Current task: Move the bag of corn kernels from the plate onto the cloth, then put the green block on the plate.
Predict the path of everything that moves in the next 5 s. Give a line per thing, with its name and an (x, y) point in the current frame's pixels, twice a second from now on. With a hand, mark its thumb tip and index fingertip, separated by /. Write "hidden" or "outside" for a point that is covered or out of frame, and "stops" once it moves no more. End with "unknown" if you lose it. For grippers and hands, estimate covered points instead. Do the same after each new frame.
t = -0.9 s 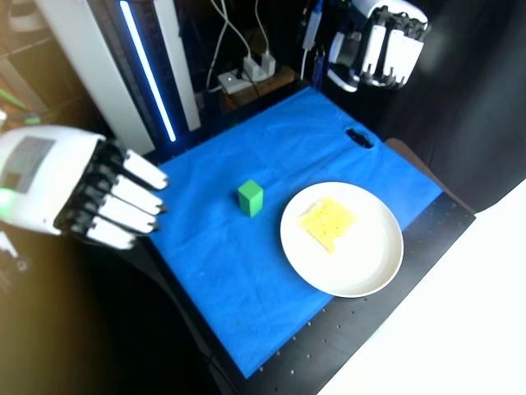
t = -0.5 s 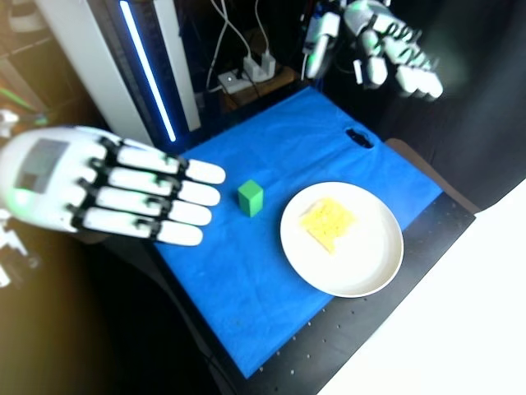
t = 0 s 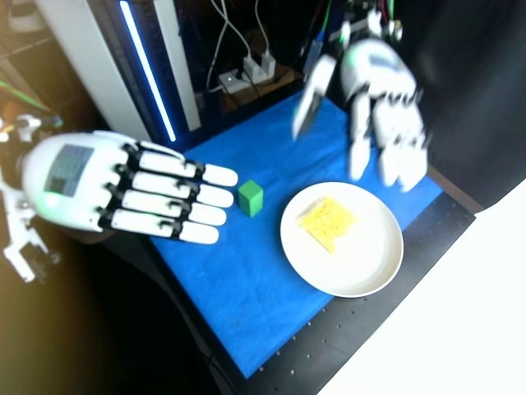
bag of yellow corn kernels: (327, 223) (327, 223) hidden hidden (326, 150) (282, 142) stops
white round plate: (342, 239) (342, 239) (338, 230) (338, 221) stops
green block: (251, 198) (251, 198) (251, 198) (251, 198) (251, 198) (251, 198) hidden hidden (238, 174) hidden (238, 174)
left robot hand: (184, 160)/(237, 179) (187, 161)/(240, 179) (188, 158)/(240, 180) (189, 156)/(240, 181) (187, 160)/(238, 185) (191, 161)/(242, 186) (212, 166)/(267, 186) (227, 170)/(280, 187) (230, 164)/(266, 180) (255, 141)/(294, 145) (248, 129)/(284, 131)
right robot hand: (296, 137)/(355, 178) (295, 201)/(330, 258) (307, 209)/(328, 242) (321, 196)/(333, 214) (324, 133)/(334, 139) (292, 110)/(302, 119) (301, 103)/(346, 113) (310, 97)/(382, 107) (313, 95)/(384, 103) (317, 96)/(385, 102) (319, 96)/(387, 102)

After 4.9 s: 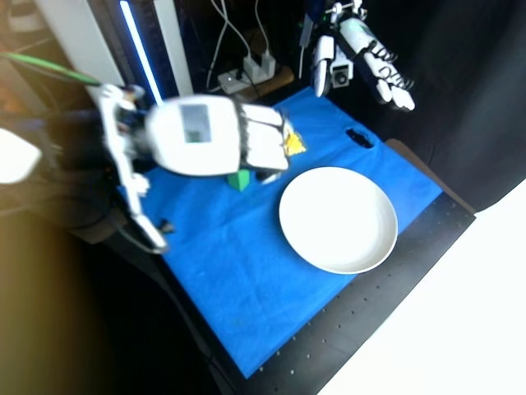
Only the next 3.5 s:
green block: (238, 174) (238, 174) (238, 174) hidden hidden hidden (334, 196) (324, 207)
left robot hand: (249, 128)/(285, 130) (243, 134)/(280, 136) (238, 143)/(272, 146) (234, 154)/(260, 165) (245, 149)/(272, 154) (305, 143)/(338, 144) (337, 170)/(363, 173) (336, 164)/(372, 166)

